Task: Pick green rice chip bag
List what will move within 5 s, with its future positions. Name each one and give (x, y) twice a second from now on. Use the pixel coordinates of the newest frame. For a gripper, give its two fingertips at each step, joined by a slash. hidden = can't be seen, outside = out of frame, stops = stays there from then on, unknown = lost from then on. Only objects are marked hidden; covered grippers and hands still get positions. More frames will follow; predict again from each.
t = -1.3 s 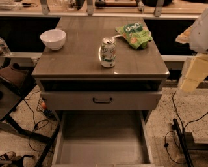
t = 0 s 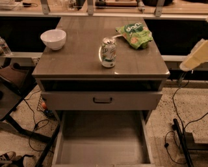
green rice chip bag: (135, 35) (135, 35) (135, 35) (135, 35) (135, 35) (135, 35) (135, 35) (135, 35) (135, 35) (130, 34) (129, 34)
robot gripper with yellow fingers: (183, 68)/(194, 51) (182, 50)/(191, 42) (180, 43)/(188, 38) (176, 40)/(183, 36) (159, 34)/(166, 30) (147, 30)/(154, 26) (136, 28)/(142, 24) (132, 33)/(137, 28) (126, 38)/(132, 32) (125, 40)/(129, 34) (126, 38)/(128, 35)

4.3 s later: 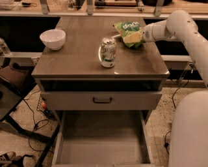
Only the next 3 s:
green rice chip bag: (130, 34) (130, 34) (130, 34) (131, 31) (136, 21) (143, 8) (150, 1)
robot gripper with yellow fingers: (125, 40)/(129, 34) (126, 38)/(128, 34) (126, 38)/(128, 35) (128, 33)/(130, 31) (134, 22)/(135, 20) (138, 12)/(139, 10) outside

